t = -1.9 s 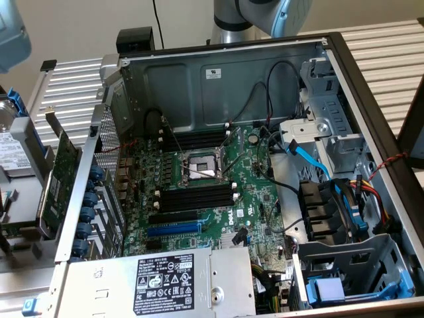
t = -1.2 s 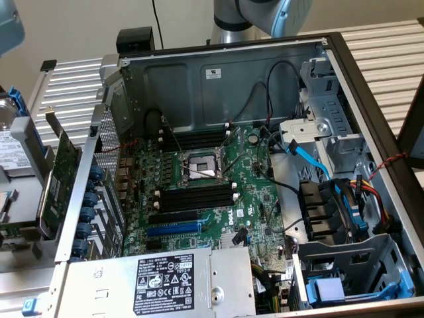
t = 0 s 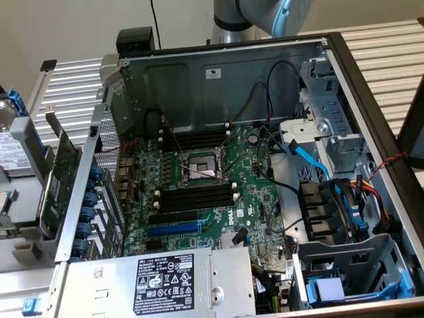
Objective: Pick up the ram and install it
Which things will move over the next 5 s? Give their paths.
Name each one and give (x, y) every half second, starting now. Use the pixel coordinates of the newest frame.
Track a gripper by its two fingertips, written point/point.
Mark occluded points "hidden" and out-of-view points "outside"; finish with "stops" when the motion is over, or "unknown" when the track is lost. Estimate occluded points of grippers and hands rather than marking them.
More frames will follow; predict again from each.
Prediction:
green RAM stick: (0, 225) (0, 215) (0, 205) (0, 191) (0, 177) (0, 163) (0, 156) (0, 151) (1, 145) (4, 137) (7, 129)

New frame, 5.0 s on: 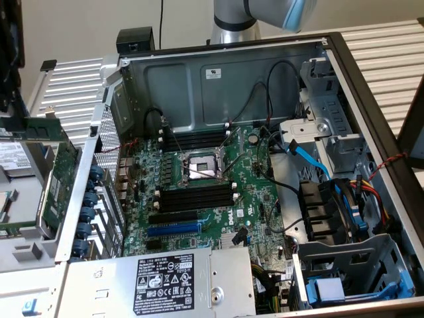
green RAM stick: (7, 129) (19, 128) (31, 131) (42, 135) (58, 136) (72, 135) (78, 134) (93, 132) (109, 131) (126, 129) (142, 126)
black robot gripper: (15, 131)/(18, 127) (29, 130)/(32, 126) (43, 132)/(45, 128) (55, 136)/(58, 132) (70, 136)/(72, 132) (84, 135)/(86, 131) (91, 134)/(93, 130) (106, 132)/(107, 128) (124, 131)/(125, 127) (141, 129)/(142, 125) (157, 127)/(158, 123)

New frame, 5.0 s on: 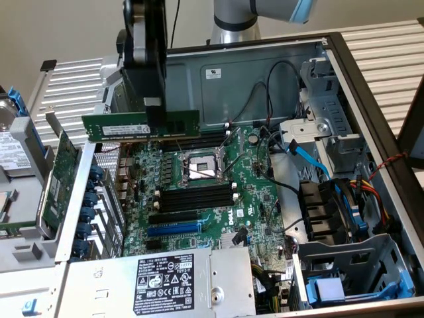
green RAM stick: (142, 126) (157, 116) (168, 105) (177, 93) (183, 81) (183, 80) (184, 78) (184, 77) (185, 77) (186, 77) (186, 74)
black robot gripper: (157, 127)/(158, 123) (172, 116)/(172, 112) (182, 105)/(183, 101) (190, 93)/(191, 89) (196, 80)/(196, 76) (196, 79)/(196, 75) (197, 77)/(197, 73) stops

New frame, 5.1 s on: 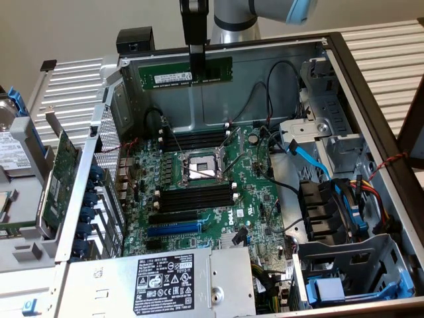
green RAM stick: (186, 74) (188, 72) (190, 72) (191, 73) (191, 74) (190, 77) (190, 79) (190, 84) (190, 87) (190, 90) (189, 94)
black robot gripper: (198, 74)/(198, 70) (200, 72)/(200, 68) (202, 72)/(202, 68) (203, 73)/(203, 69) (203, 75)/(203, 71) (202, 77)/(202, 73) (201, 80)/(201, 76) (201, 85)/(201, 81) (202, 88)/(202, 84) (201, 92)/(201, 88) (200, 95)/(200, 91)

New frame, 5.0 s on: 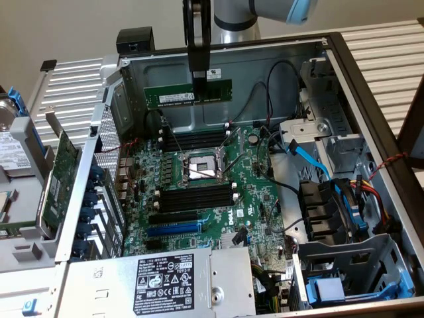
green RAM stick: (189, 94) (189, 100) (189, 105) (189, 109) (189, 114) (190, 119) (191, 125) (191, 131) (192, 136) (192, 140) (192, 144)
black robot gripper: (200, 95)/(200, 91) (200, 102)/(200, 98) (200, 106)/(200, 102) (200, 110)/(200, 106) (201, 115)/(201, 111) (201, 121)/(201, 117) (201, 126)/(201, 122) (202, 132)/(202, 128) (202, 137)/(202, 133) (203, 141)/(203, 137) (203, 145)/(203, 141)

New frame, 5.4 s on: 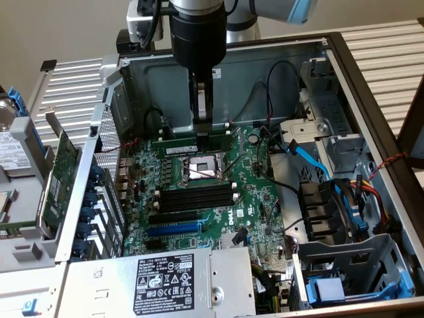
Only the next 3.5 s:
green RAM stick: (193, 147) (193, 149) (193, 152) (193, 154) (193, 157) (194, 161) (195, 165) (194, 167)
black robot gripper: (203, 148)/(203, 144) (204, 150)/(204, 147) (204, 153)/(204, 149) (204, 155)/(204, 151) (204, 158)/(204, 154) (205, 161)/(205, 157) (205, 166)/(205, 162) (205, 168)/(205, 164)

